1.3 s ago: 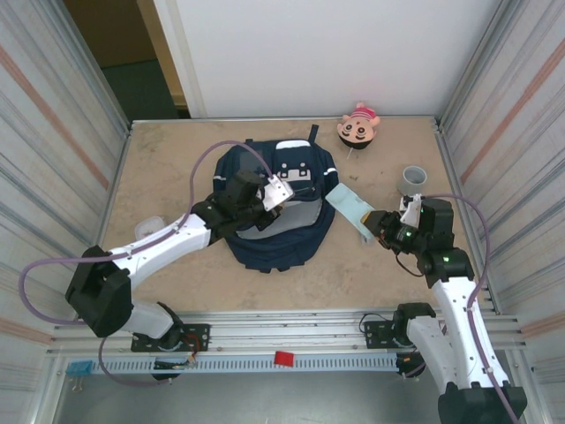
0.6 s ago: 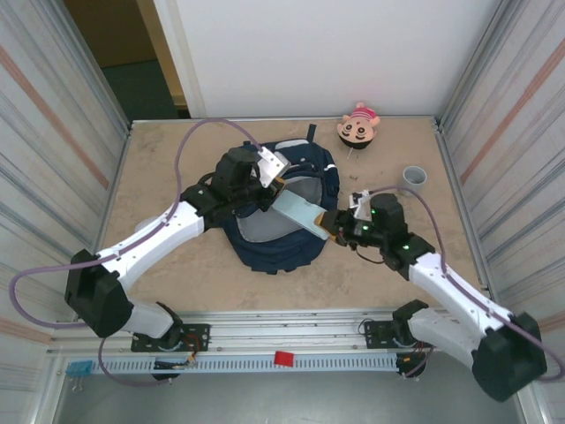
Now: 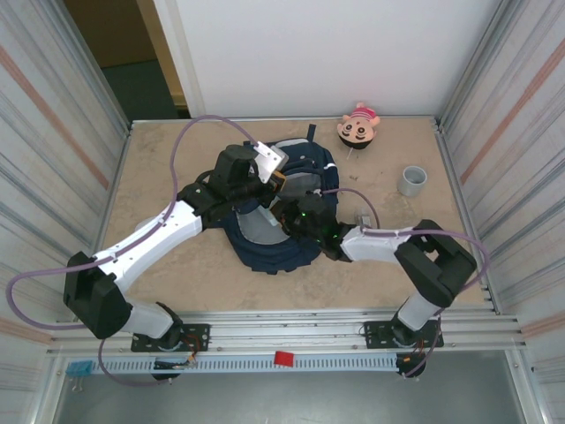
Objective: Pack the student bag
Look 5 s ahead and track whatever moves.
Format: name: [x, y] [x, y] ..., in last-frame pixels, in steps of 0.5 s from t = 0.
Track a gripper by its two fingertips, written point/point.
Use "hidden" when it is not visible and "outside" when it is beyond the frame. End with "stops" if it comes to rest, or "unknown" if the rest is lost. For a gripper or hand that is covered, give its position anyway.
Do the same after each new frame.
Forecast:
small grey stapler: [365, 228] [365, 228] [365, 228] [365, 228] [365, 228] [365, 228] [354, 224] [323, 214] [292, 205] [291, 202] hidden
robot's left gripper: [283, 175]/[283, 175] [271, 167]/[272, 168] [267, 165]/[268, 166] [267, 168]/[268, 169] [267, 168]/[268, 169] [266, 168]/[267, 168] [267, 169]/[268, 170] [268, 170]/[269, 170] [269, 170]/[270, 170] [271, 178]/[272, 179] [292, 219]/[292, 220]
robot's right gripper: [271, 208]/[274, 214] [263, 203]/[270, 218] [271, 211]/[279, 224] [323, 199]/[339, 213] [355, 227]/[375, 235] [356, 224]/[374, 229] [359, 223]/[372, 227] [314, 207]/[324, 213] [290, 199]/[299, 207] [309, 186]/[320, 196] [326, 200]/[338, 210]

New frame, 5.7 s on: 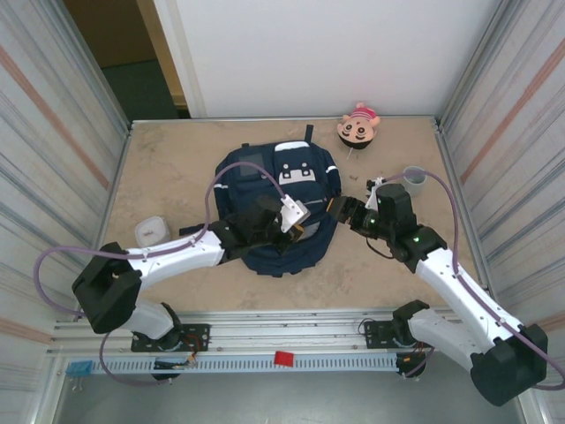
navy blue backpack: [278, 206] [279, 206] [281, 208] [283, 209] [288, 212] [296, 215] stops
light blue pencil case: hidden hidden hidden hidden [278, 220] [286, 224] [291, 225] [292, 226] hidden hidden hidden
small grey stapler: hidden hidden hidden hidden [305, 211] [314, 213] [319, 213] [320, 216] hidden hidden hidden
robot's left gripper: [301, 226]/[303, 229] [262, 199]/[279, 208] [217, 215]/[233, 212] [218, 224]/[233, 220] [238, 219]/[252, 227] [257, 221]/[267, 233] [273, 230]/[274, 231] [272, 234]/[272, 235] stops
robot's right gripper: [329, 206]/[344, 214] [295, 228]/[309, 212] [292, 240]/[293, 233] [295, 214]/[295, 214] [311, 203]/[311, 202] [322, 201]/[322, 201] [324, 200]/[324, 199] [321, 208]/[333, 198] [318, 237]/[331, 250] [310, 231]/[319, 251] [318, 234]/[329, 257]

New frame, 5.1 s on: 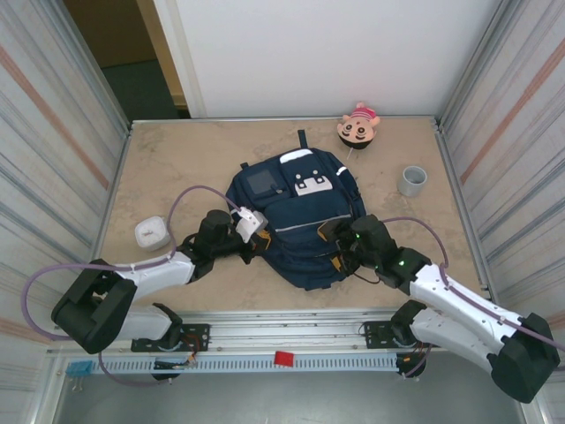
navy blue backpack: [298, 216] [295, 216] [282, 211] [277, 211] [284, 209] [289, 210] [292, 211] [291, 210] [291, 210] [289, 212] [284, 215]
robot's left gripper: [271, 234]/[271, 235] [270, 233]/[271, 234] [271, 242]/[272, 243] [278, 243]/[285, 256] [268, 218]/[276, 245] [279, 227]/[279, 229] [284, 229]/[284, 231] [287, 229]/[287, 231] [286, 228]/[287, 229] [284, 228]/[284, 230] [259, 214]/[273, 227]
robot's right gripper: [319, 233]/[330, 256] [315, 226]/[318, 233] [310, 219]/[311, 221] [313, 210]/[313, 211] [318, 204]/[319, 204] [324, 196]/[330, 200] [325, 221]/[340, 222] [295, 232]/[311, 233] [309, 230]/[311, 230] [343, 224]/[344, 224] [343, 229]/[343, 229]

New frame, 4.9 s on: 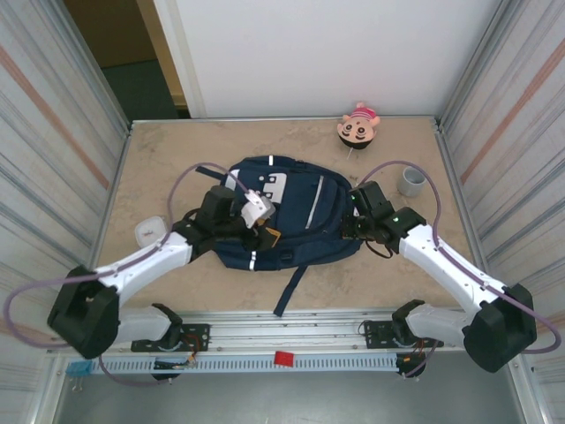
navy blue backpack: [286, 214] [275, 218] [275, 214] [266, 209] [265, 208] [258, 210] [256, 211] [256, 211] [256, 213] [256, 217] [251, 221]
robot's left gripper: [271, 219]/[280, 233] [227, 247]/[246, 241] [220, 219]/[236, 207] [226, 232]/[238, 217] [247, 232]/[249, 229] [231, 230]/[232, 229] [228, 229]/[247, 230] [265, 216]/[278, 240] [284, 228]/[285, 231] [279, 230]/[279, 233] [271, 236]/[271, 238]
robot's right gripper: [345, 227]/[345, 227] [322, 252]/[323, 252] [287, 259]/[288, 259] [260, 252]/[260, 252] [261, 253]/[262, 253] [301, 237]/[301, 237] [298, 236]/[298, 236] [296, 237]/[296, 237] [305, 229]/[305, 229] [316, 215]/[316, 215] [306, 212]/[306, 212]

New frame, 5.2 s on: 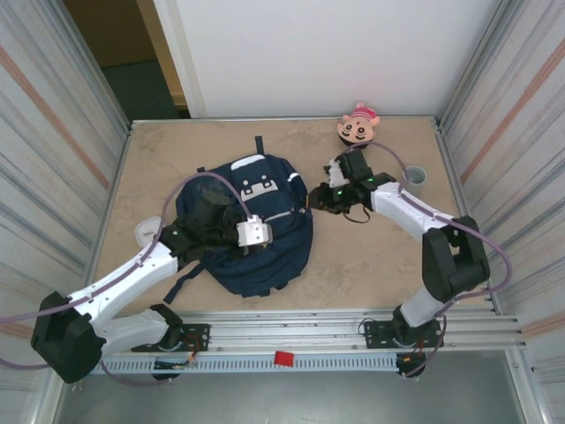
navy blue backpack: [247, 223] [251, 231] [244, 190] [237, 178] [236, 179] [234, 179] [238, 188] [269, 227] [281, 242] stops
student ID card: hidden hidden [267, 249] [267, 249] [293, 248] [319, 248] [343, 247] [357, 243] stops
robot's left gripper: [268, 236]/[268, 239] [263, 239]/[263, 241] [242, 156]/[243, 158] [239, 141]/[240, 143] [221, 133]/[222, 134] [223, 131]/[224, 132] [250, 168]/[251, 170] [282, 262]/[282, 264] [288, 253]/[285, 281] [273, 239]/[272, 271] [264, 246]/[264, 250]
robot's right gripper: [309, 203]/[315, 205] [331, 207]/[346, 212] [330, 215]/[348, 221] [286, 242]/[312, 239] [250, 243]/[275, 235] [276, 254]/[293, 248] [341, 237]/[359, 239] [356, 230]/[373, 235] [353, 233]/[370, 237] [347, 228]/[371, 234] [312, 239]/[331, 242]

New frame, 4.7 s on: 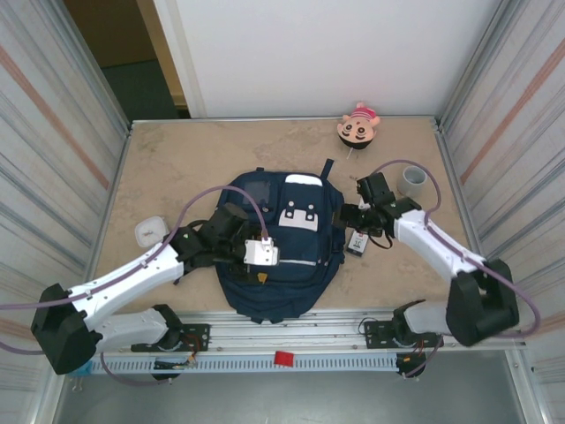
navy blue backpack: [281, 242] [281, 242] [280, 242] [276, 240] [275, 239] [274, 237] [270, 233] [266, 234] [267, 233] [269, 228] [273, 218]
robot's left gripper: [268, 240]/[266, 271] [258, 236]/[258, 236] [268, 242]/[269, 256] [278, 240]/[279, 266] [284, 240]/[287, 269] [285, 245]/[288, 266] [268, 244]/[268, 245] [265, 249]/[265, 250] [266, 243]/[266, 245] [272, 238]/[272, 240] [277, 221]/[278, 222]
robot's right gripper: [337, 221]/[360, 226] [312, 237]/[329, 240] [307, 253]/[320, 259] [307, 245]/[309, 246] [307, 236]/[308, 237] [305, 234]/[307, 235] [312, 214]/[325, 215] [300, 234]/[305, 223] [292, 244]/[296, 238] [298, 237]/[299, 237] [300, 232]/[301, 232]

